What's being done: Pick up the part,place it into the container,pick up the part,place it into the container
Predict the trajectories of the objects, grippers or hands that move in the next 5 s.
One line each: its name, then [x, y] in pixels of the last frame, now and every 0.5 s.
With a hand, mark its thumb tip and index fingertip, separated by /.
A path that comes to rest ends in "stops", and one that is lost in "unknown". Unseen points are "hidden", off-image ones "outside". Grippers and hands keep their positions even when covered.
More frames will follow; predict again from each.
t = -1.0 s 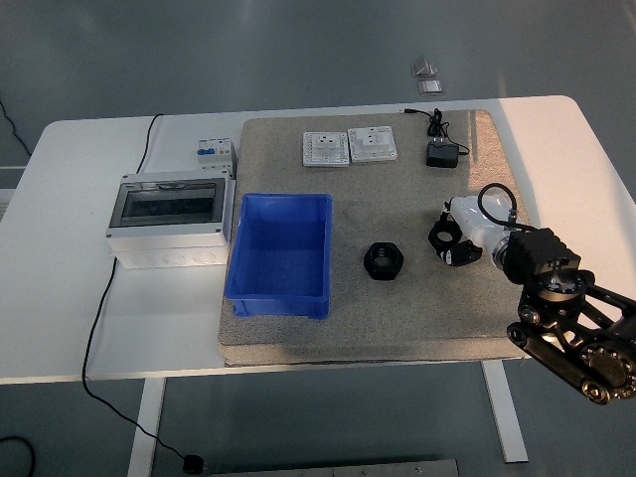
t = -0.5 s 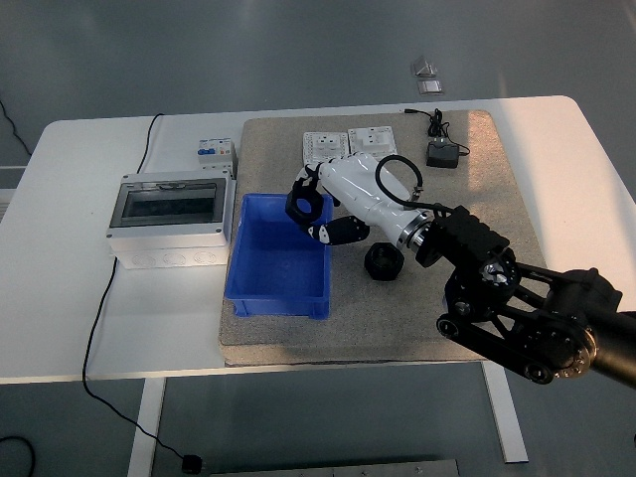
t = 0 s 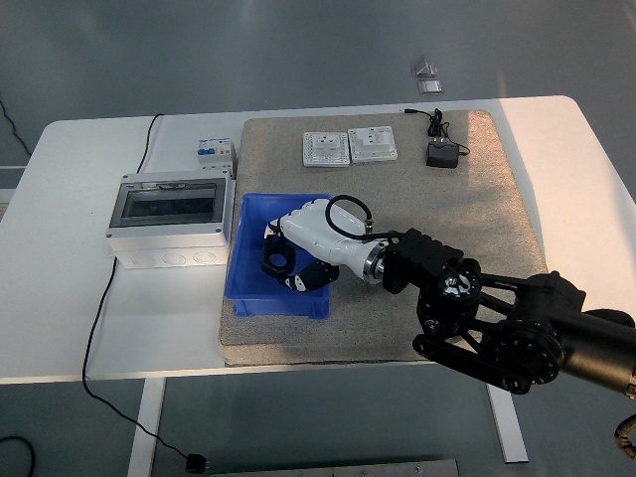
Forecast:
small black hex nut: [278, 259] [256, 285] stops
large black hex nut: hidden hidden [384, 260] [384, 260] [383, 260] [383, 261] [333, 214] [263, 245] [285, 256] [289, 251] [287, 256]
white five-fingered robot hand: [282, 280]/[268, 241] [276, 275]/[255, 228] [340, 238]/[338, 182] [375, 275]/[377, 207] [378, 285]/[373, 221] [383, 284]/[378, 236] [338, 238]/[330, 192] [278, 269]/[252, 224] [297, 275]/[272, 237] stops

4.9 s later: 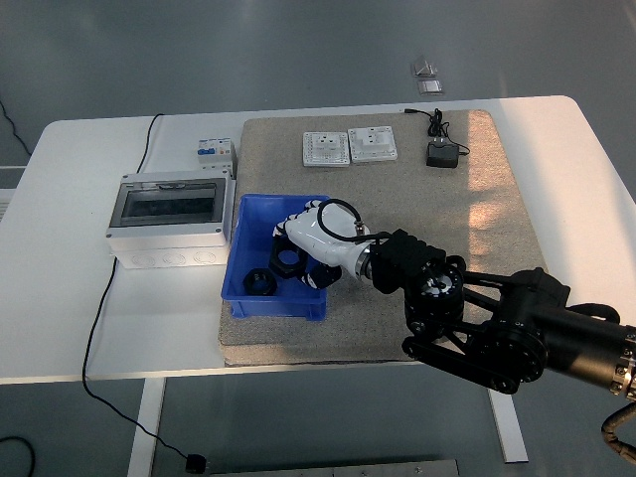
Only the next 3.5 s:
white five-fingered robot hand: [301, 277]/[275, 237] [293, 272]/[270, 231] [295, 279]/[255, 206] [314, 215]/[299, 138] [451, 154]/[465, 130] [574, 139]/[592, 144] outside outside

